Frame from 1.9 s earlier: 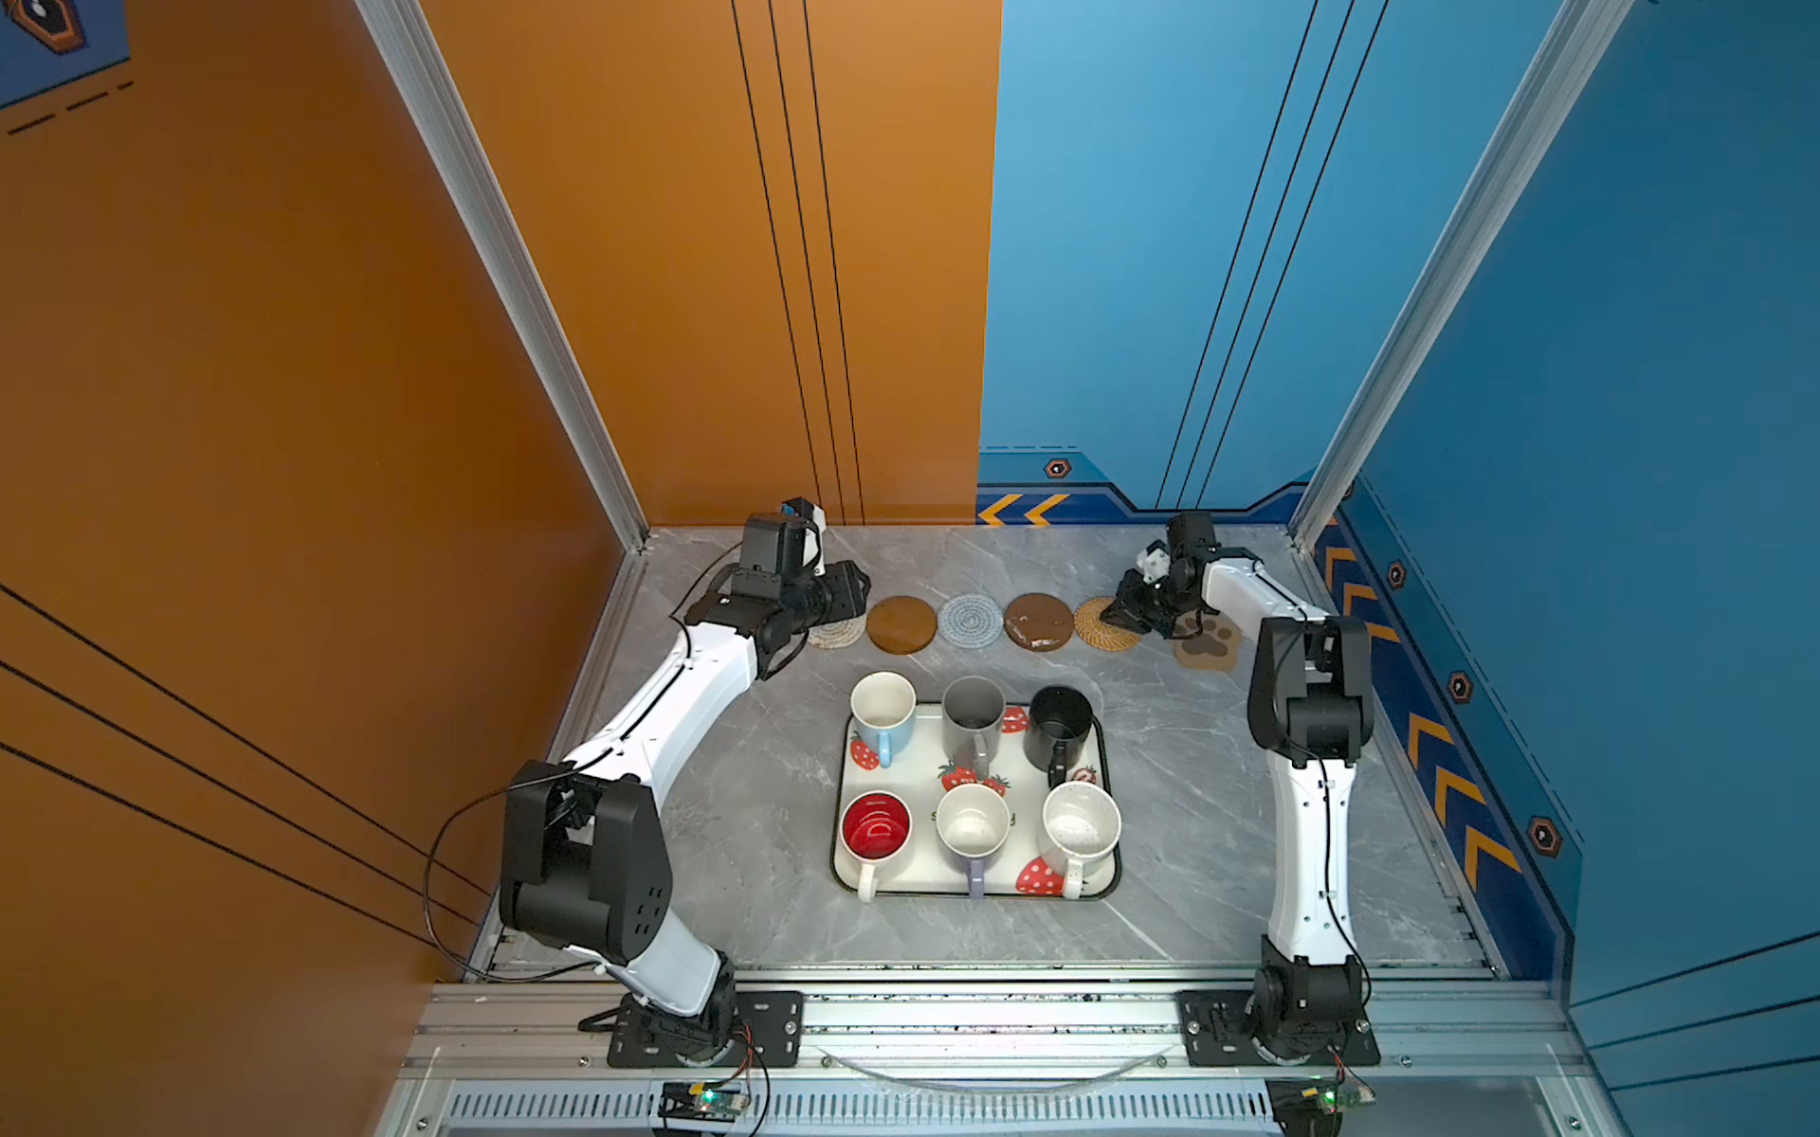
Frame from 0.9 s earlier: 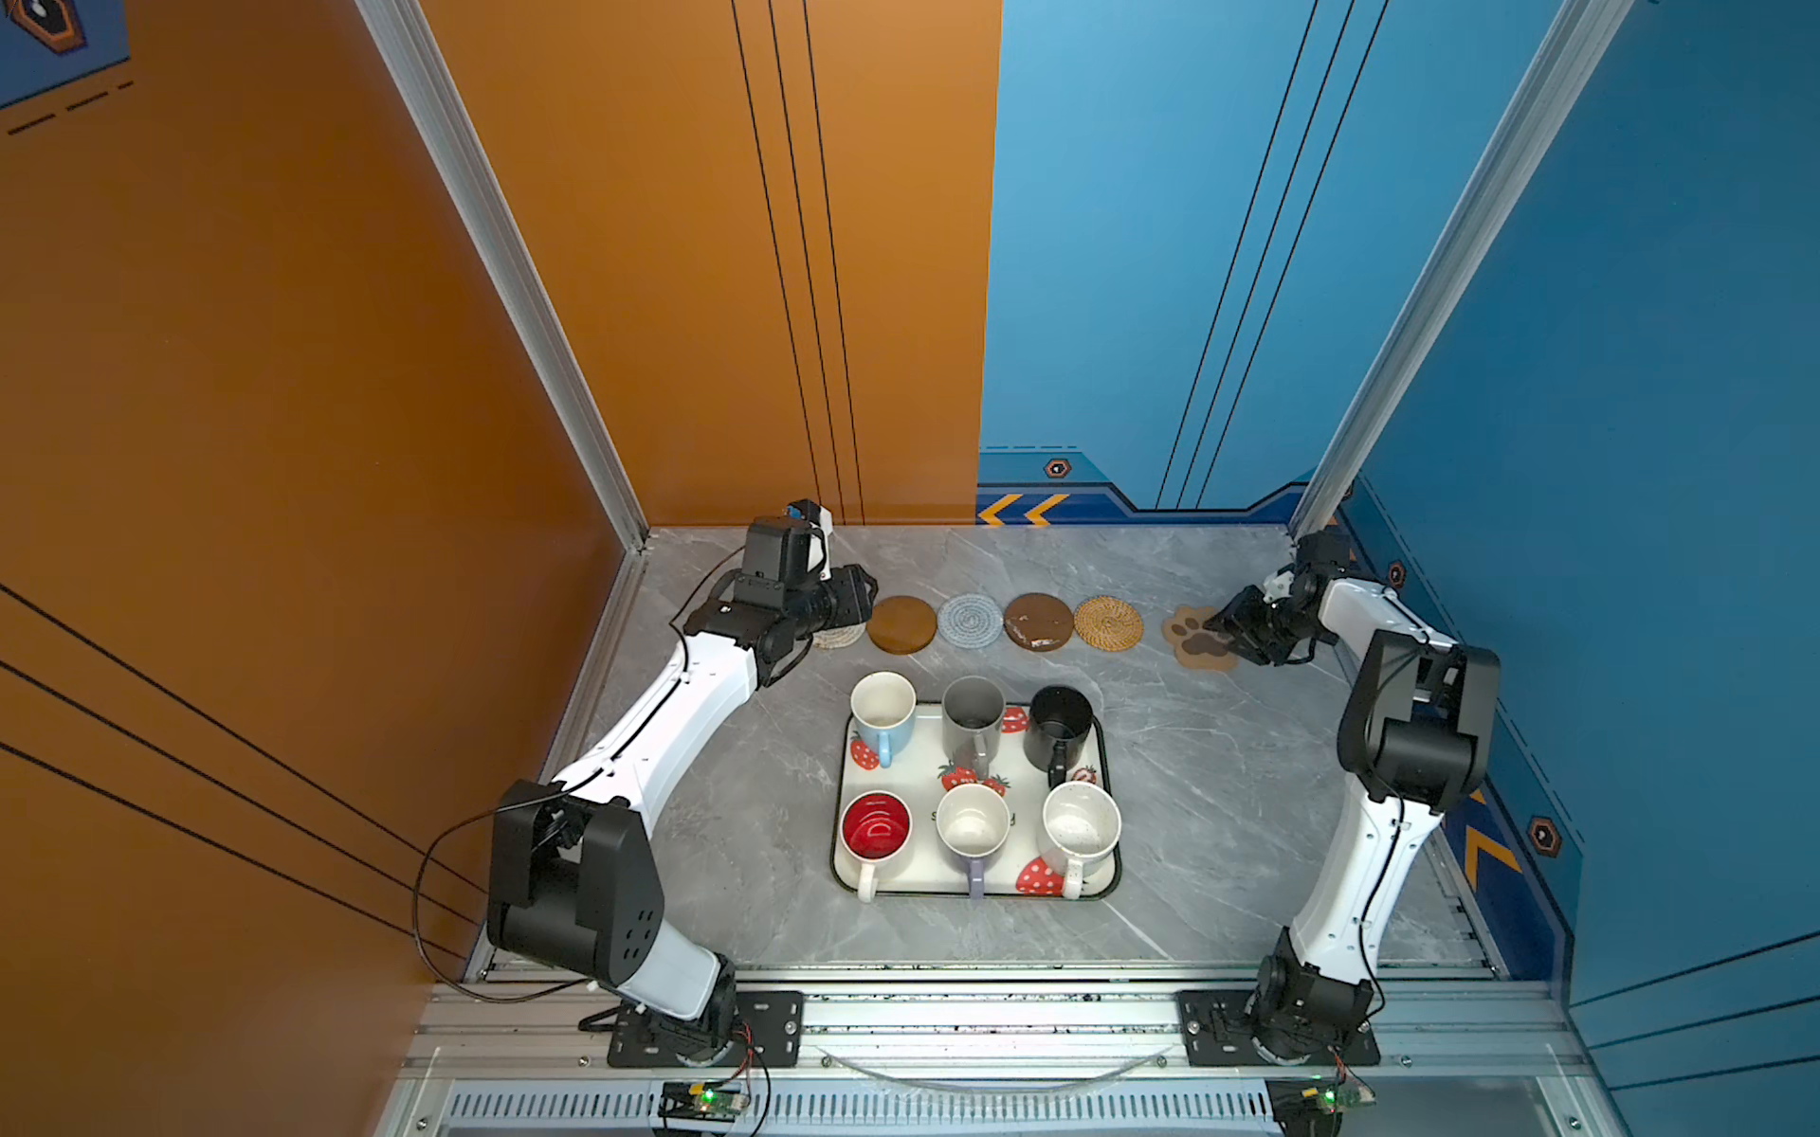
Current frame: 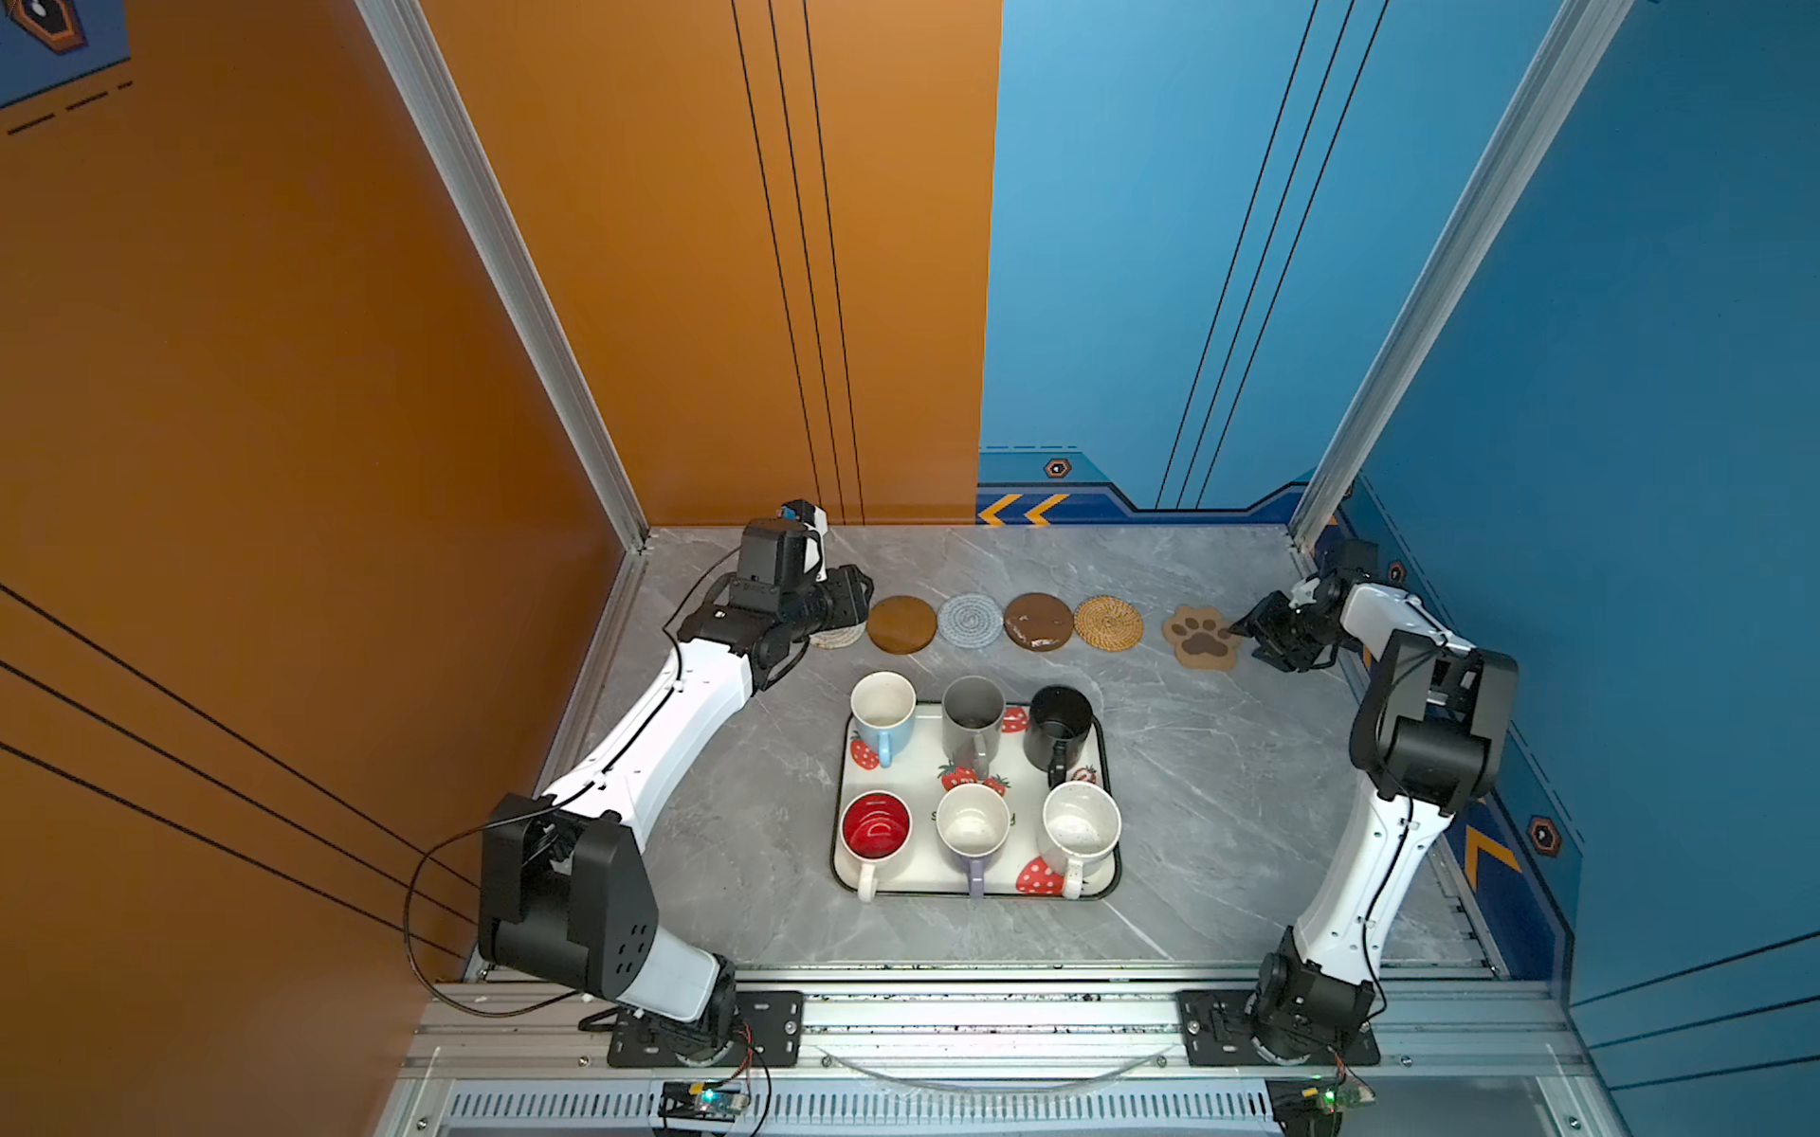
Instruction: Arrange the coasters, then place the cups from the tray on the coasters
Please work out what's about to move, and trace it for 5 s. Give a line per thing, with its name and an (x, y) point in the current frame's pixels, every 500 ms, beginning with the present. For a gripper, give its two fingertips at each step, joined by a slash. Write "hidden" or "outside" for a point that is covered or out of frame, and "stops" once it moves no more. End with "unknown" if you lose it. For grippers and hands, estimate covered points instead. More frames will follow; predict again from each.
robot's left gripper: (841, 592)/(873, 586) (840, 590)/(873, 584) (840, 591)/(873, 585) (838, 596)/(870, 590) (835, 595)/(867, 589) (831, 593)/(864, 587) (823, 597)/(857, 591) (828, 612)/(861, 607) (825, 629)/(859, 623) stops
robot's right gripper: (1234, 631)/(1254, 653) (1225, 635)/(1238, 649) (1209, 627)/(1219, 637) (1204, 617)/(1213, 627) (1198, 611)/(1212, 626) (1206, 587)/(1224, 603) (1175, 559)/(1197, 569) (1144, 563)/(1146, 563) (1139, 574)/(1141, 574) (1085, 697)/(1130, 698) (1047, 754)/(1094, 755)

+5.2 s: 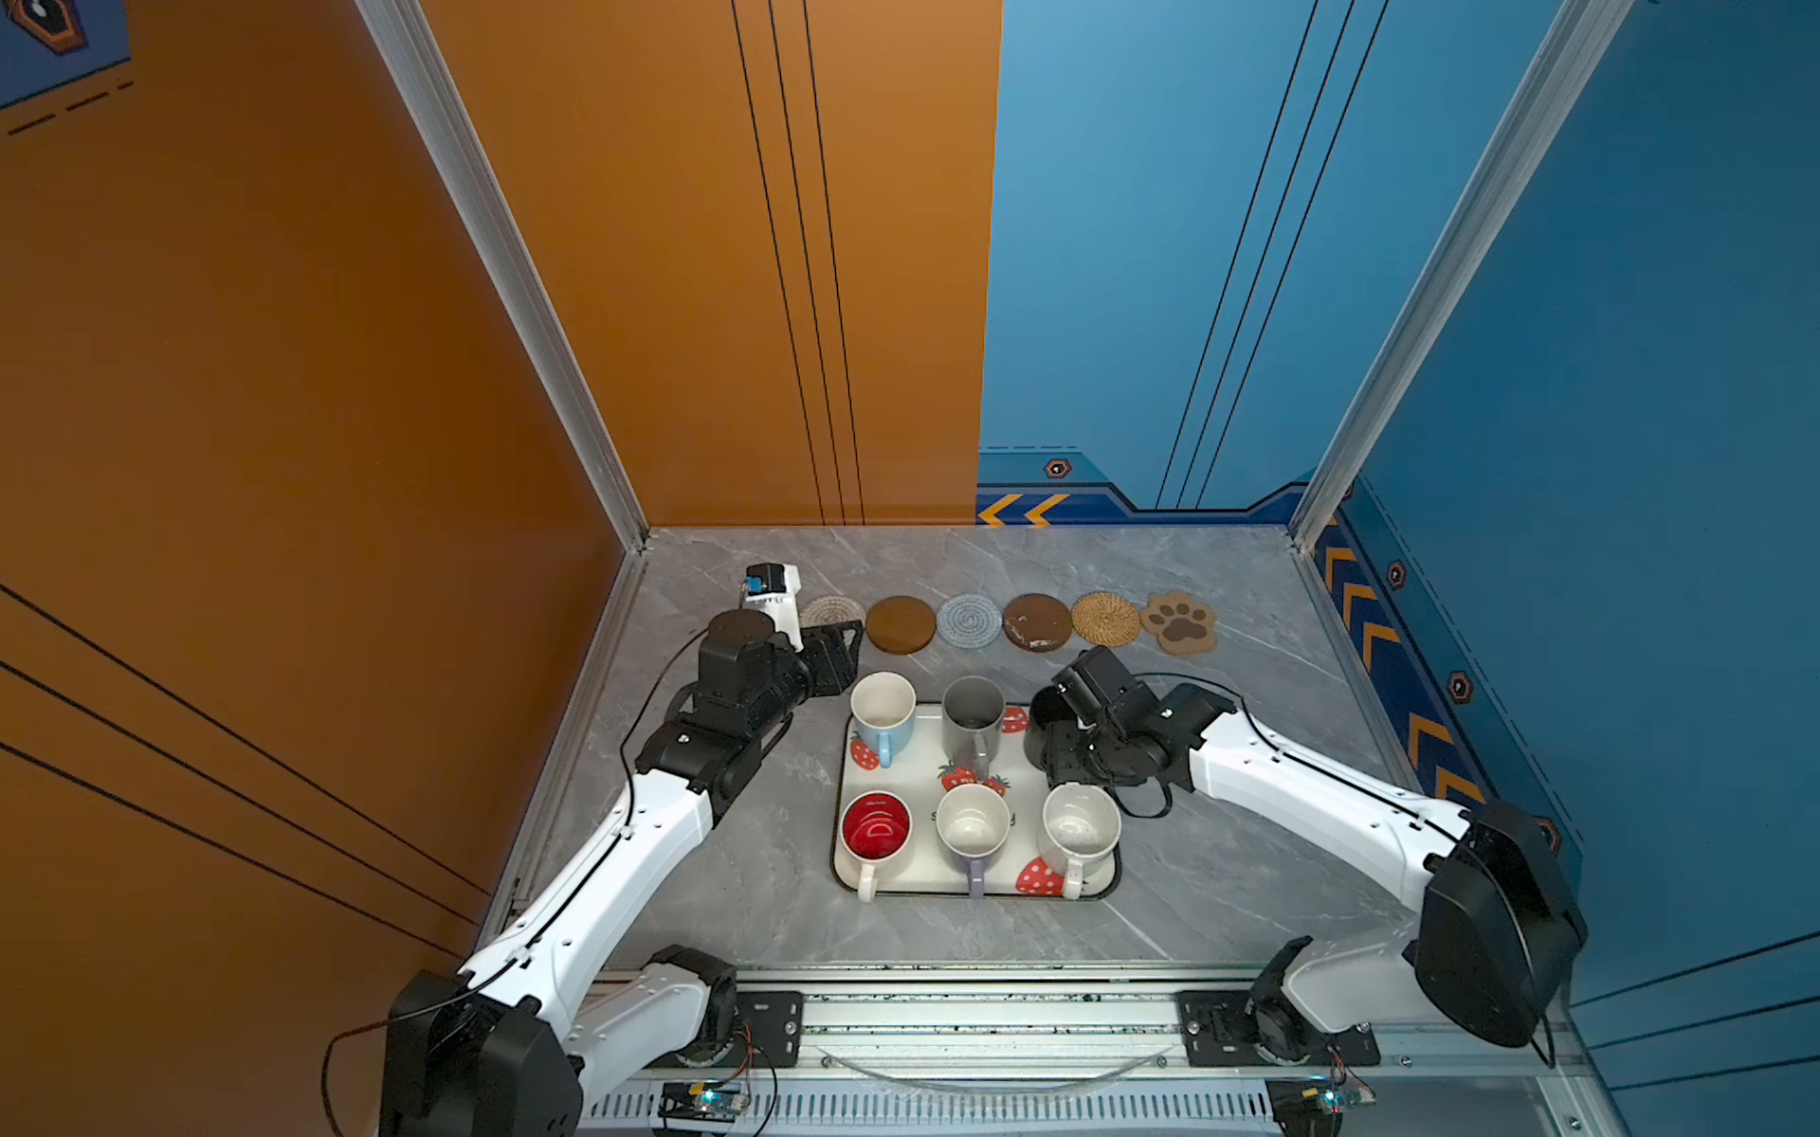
black mug: (1058, 731) (1058, 731) (1058, 731) (1058, 731) (1060, 724) (1066, 709) (1100, 673) (1150, 627) (1188, 590) stops
robot's right gripper: (1046, 761)/(1091, 763) (1050, 765)/(1086, 766) (1049, 761)/(1083, 763) (1057, 759)/(1071, 760) (1062, 753)/(1071, 754) (1069, 739)/(1079, 739) (1096, 703)/(1105, 703) (1170, 629)/(1180, 632) (1191, 607)/(1199, 610) stops

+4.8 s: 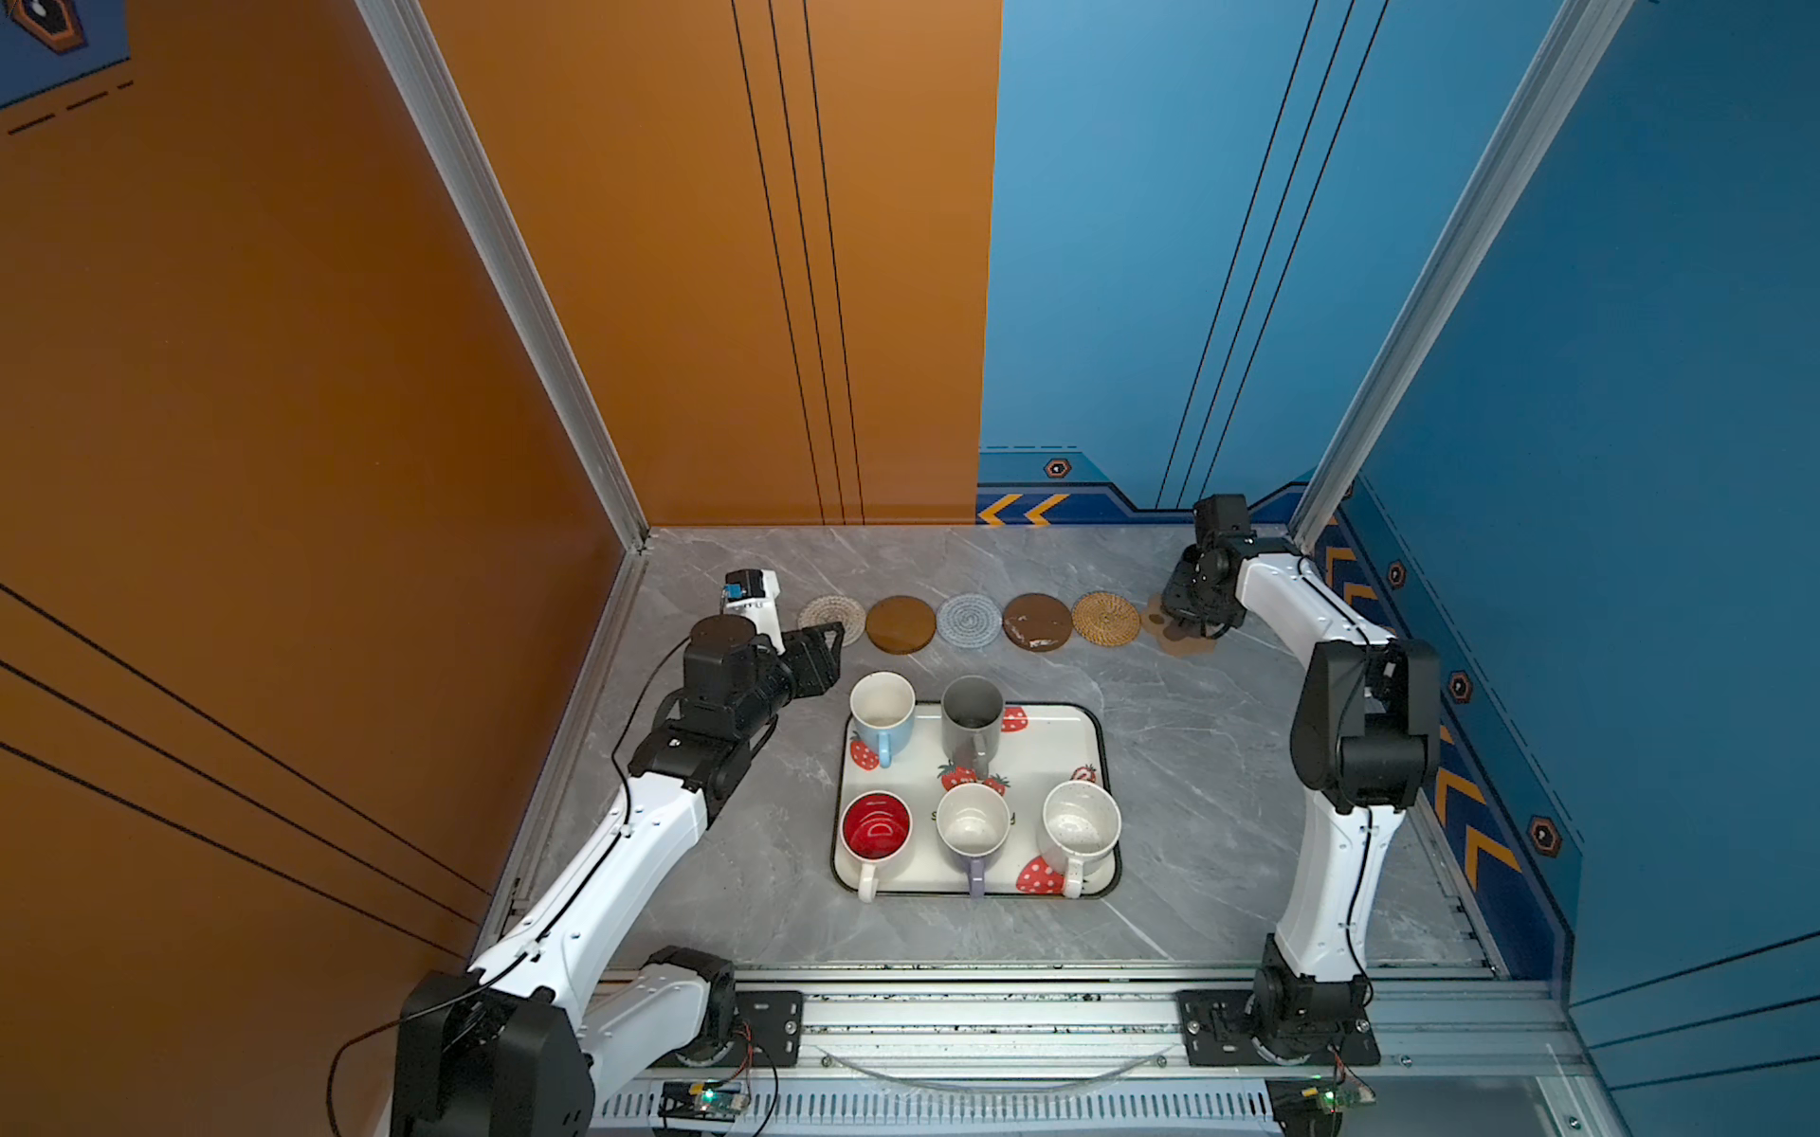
robot's left gripper: (804, 635)/(841, 628) (803, 635)/(839, 628) (803, 635)/(839, 628) (800, 634)/(836, 627) (795, 634)/(834, 627) (798, 640)/(837, 635) (846, 645)/(886, 644) (875, 679)/(917, 687) (880, 715)/(920, 726) (873, 724)/(912, 736) (875, 737)/(909, 747)
robot's right gripper: (1190, 606)/(1198, 609) (1186, 615)/(1194, 617) (1184, 616)/(1192, 619) (1172, 619)/(1198, 628) (1179, 613)/(1219, 629) (1128, 580)/(1177, 595) (1041, 585)/(1091, 596) (1083, 609)/(1133, 624) (1090, 617)/(1140, 633) stops

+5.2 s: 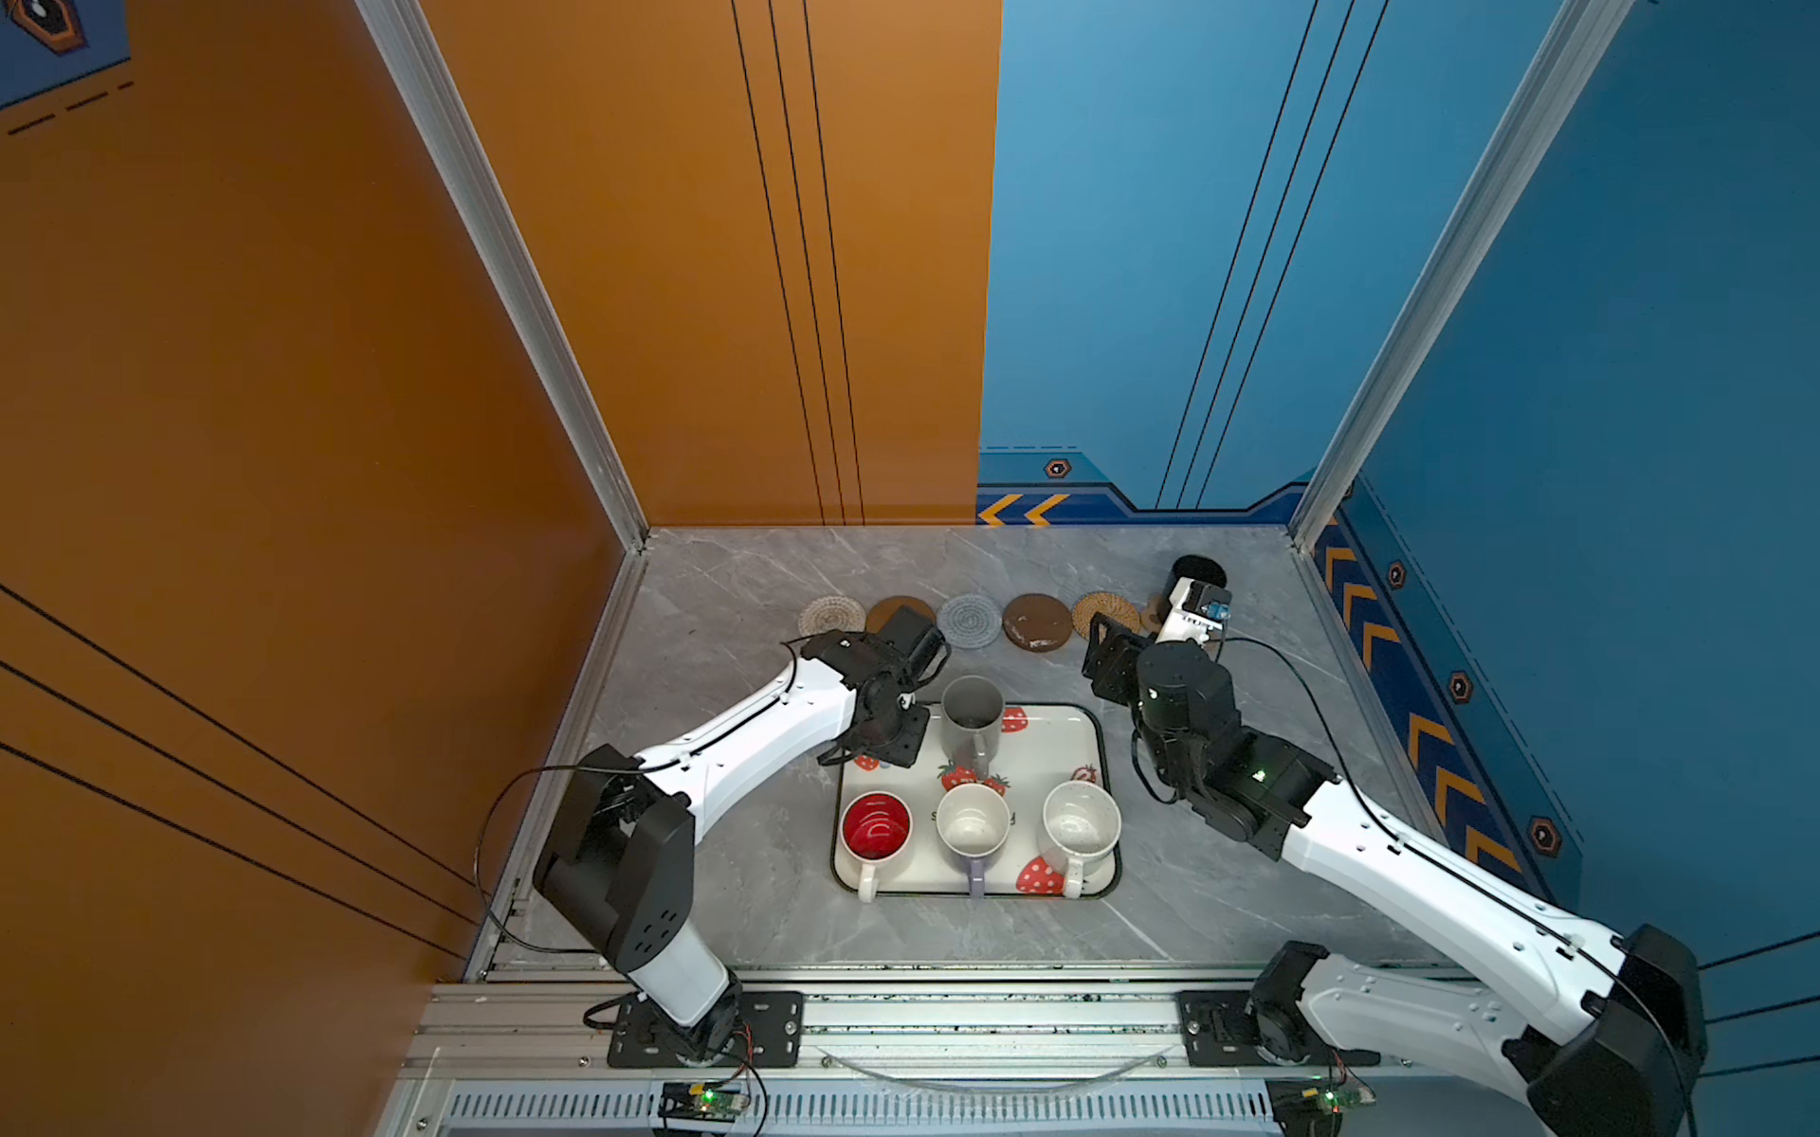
light blue and white mug: hidden hidden (892, 712) (896, 711) (894, 707) (883, 691) (862, 655) (839, 613) (834, 592) stops
robot's left gripper: (873, 741)/(905, 750) (868, 747)/(895, 755) (871, 754)/(889, 760) (877, 755)/(885, 757) (872, 753)/(880, 755) (863, 734)/(871, 736) (850, 701)/(858, 702) (828, 661)/(836, 662) (826, 637)/(834, 637) stops

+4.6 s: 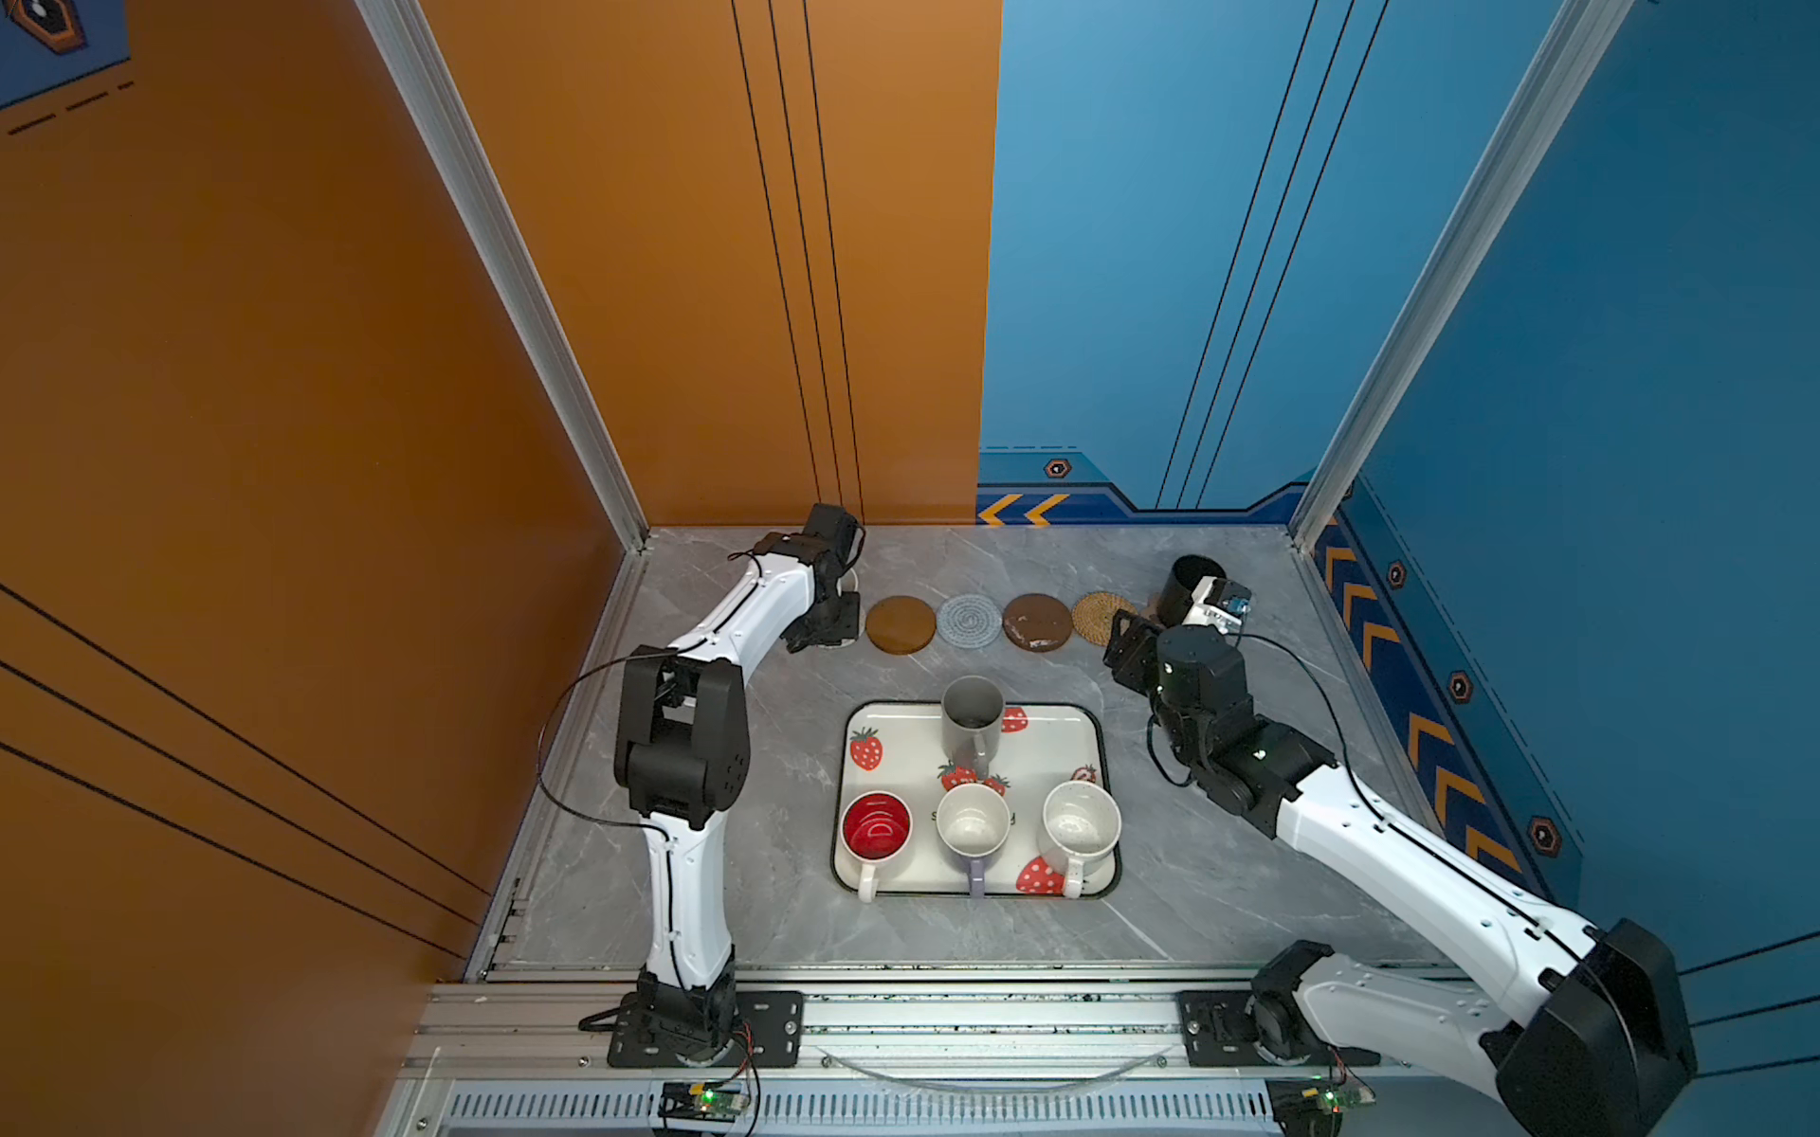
robot's left gripper: (823, 637)/(830, 637) (826, 637)/(833, 637) (824, 635)/(831, 635) (824, 638)/(831, 638) (820, 640)/(828, 640) (821, 638)/(829, 638) (816, 633)/(837, 632) (813, 626)/(839, 626) (839, 625)/(868, 626) (821, 657)/(851, 658) (816, 653)/(848, 654)
robot's right gripper: (1121, 616)/(1166, 639) (1132, 615)/(1176, 639) (1133, 615)/(1178, 639) (1131, 616)/(1175, 639) (1131, 616)/(1175, 640) (1131, 616)/(1175, 640) (1132, 615)/(1176, 639) (1132, 616)/(1175, 639) (1094, 611)/(1139, 631) (1060, 619)/(1111, 632) (1035, 623)/(1087, 631)

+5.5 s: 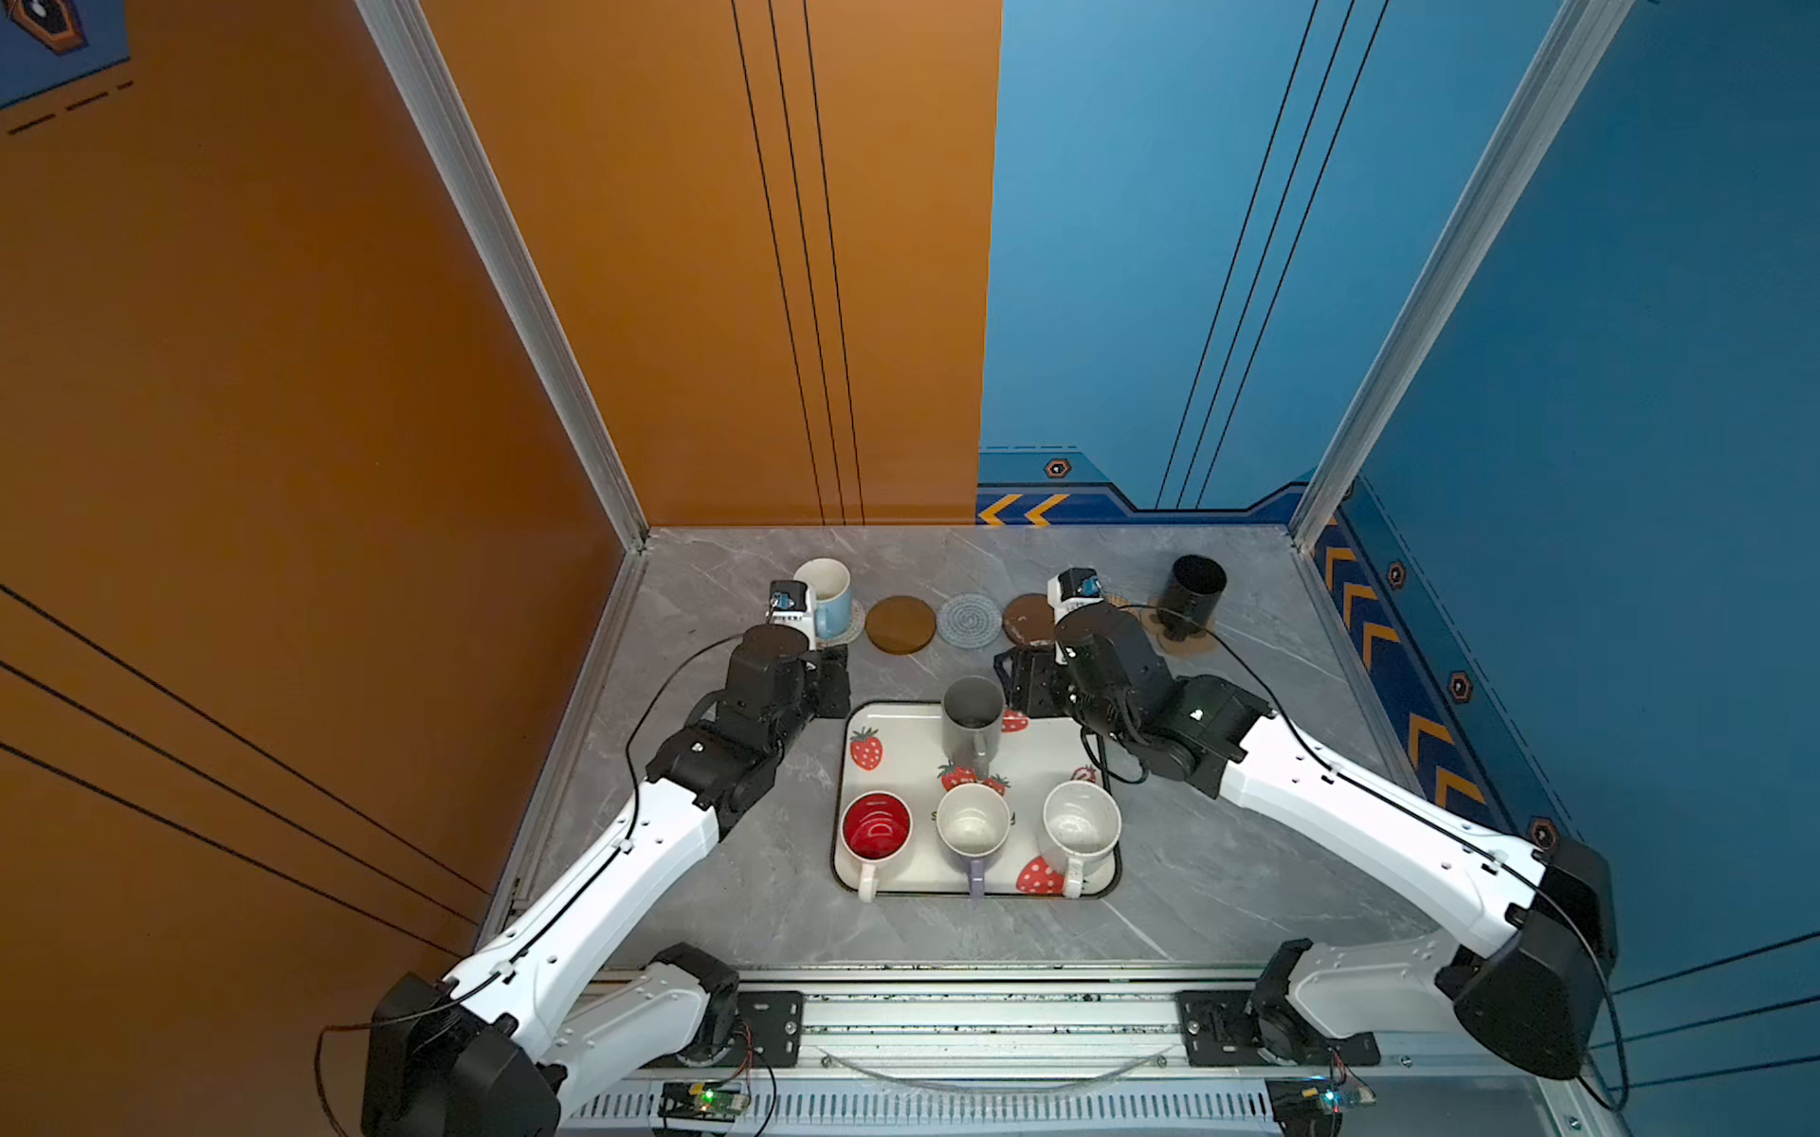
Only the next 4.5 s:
grey mug: (973, 722) (973, 722) (973, 722) (973, 722) (973, 722) (973, 722) (973, 722) (975, 717) (984, 706) (995, 694)
robot's right gripper: (999, 662)/(1049, 661) (975, 709)/(1022, 704) (966, 736)/(1012, 728) (964, 745)/(1005, 738) (971, 746)/(998, 742) (972, 749)/(998, 745) (971, 749)/(991, 747) (976, 747)/(982, 747) (988, 747)/(994, 746) (1002, 721)/(1008, 720)

